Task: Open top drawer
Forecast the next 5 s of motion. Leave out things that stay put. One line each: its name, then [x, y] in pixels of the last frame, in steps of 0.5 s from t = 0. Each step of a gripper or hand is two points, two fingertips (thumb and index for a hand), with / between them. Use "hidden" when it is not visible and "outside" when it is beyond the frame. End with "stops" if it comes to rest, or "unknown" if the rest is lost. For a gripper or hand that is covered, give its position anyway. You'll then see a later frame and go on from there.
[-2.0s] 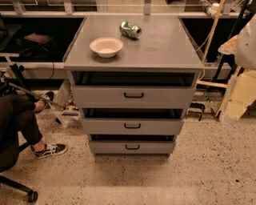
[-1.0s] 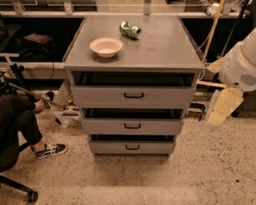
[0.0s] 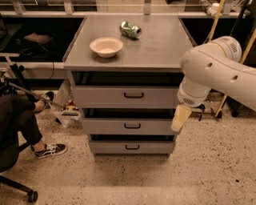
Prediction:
robot gripper: [175, 129]/[181, 85] [171, 124]/[178, 82] [167, 119]/[174, 80] [162, 112]/[169, 75] [159, 112]/[166, 77] [156, 111]/[164, 78] [154, 107]/[163, 76] [149, 113]/[156, 82] [143, 117]/[147, 86] [143, 116]/[147, 87] [143, 111]/[146, 89]
human hand: outside outside [7, 115]/[3, 113] outside outside outside outside [5, 132]/[5, 137] [13, 131]/[10, 131] outside outside

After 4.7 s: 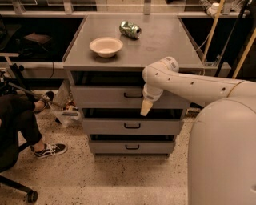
gray drawer with black handle: [134, 90] [133, 90] [133, 91] [133, 91] [134, 92] [134, 93] [134, 94] stops
robot gripper: [143, 115]/[146, 88] [143, 108]/[145, 90] [143, 102]/[144, 93] [142, 98]/[143, 95] [143, 100]/[144, 97] [143, 102]/[144, 99] [144, 103]/[145, 100] [144, 104]/[145, 101] [144, 104]/[145, 101] [144, 106]/[145, 103] [145, 107]/[146, 104]

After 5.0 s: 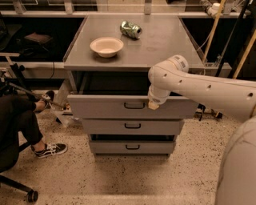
robot gripper: [145, 107]/[146, 104] [145, 108]/[146, 105] [146, 110]/[146, 107] [146, 111]/[146, 108] [146, 112]/[146, 109] [146, 112]/[146, 109] [146, 113]/[146, 110] [146, 113]/[147, 111] [146, 114]/[147, 111] [146, 116]/[147, 113] [146, 117]/[147, 115]

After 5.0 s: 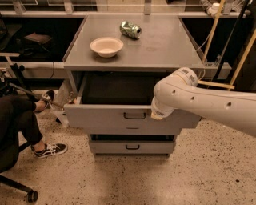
gray drawer with black handle: [134, 100] [134, 101] [134, 102] [134, 102] [134, 102] [134, 103] [134, 103] [134, 104] stops
robot gripper: [146, 117]/[147, 115] [146, 119]/[147, 116] [146, 120]/[147, 117] [146, 121]/[147, 118] [147, 122]/[147, 119] [147, 122]/[147, 120] [147, 123]/[148, 121] [147, 125]/[148, 122] [147, 125]/[148, 123] [147, 126]/[148, 124] [148, 129]/[149, 126]

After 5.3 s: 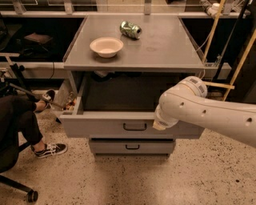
gray drawer with black handle: [134, 106] [134, 108] [134, 109] [134, 109] [134, 111] [134, 112] stops
robot gripper: [148, 129]/[148, 126] [148, 132]/[149, 129] [148, 135]/[149, 132] [148, 136]/[149, 133] [149, 139]/[150, 136] [149, 141]/[150, 139] [149, 143]/[150, 140] [149, 143]/[150, 141] [149, 145]/[150, 142] stops

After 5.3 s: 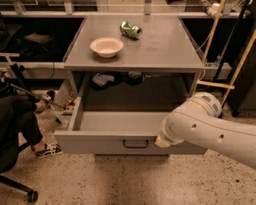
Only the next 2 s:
robot gripper: [150, 146]/[150, 143] [153, 151]/[156, 134] [154, 159]/[164, 122] [170, 163]/[187, 128] [202, 172]/[236, 146]

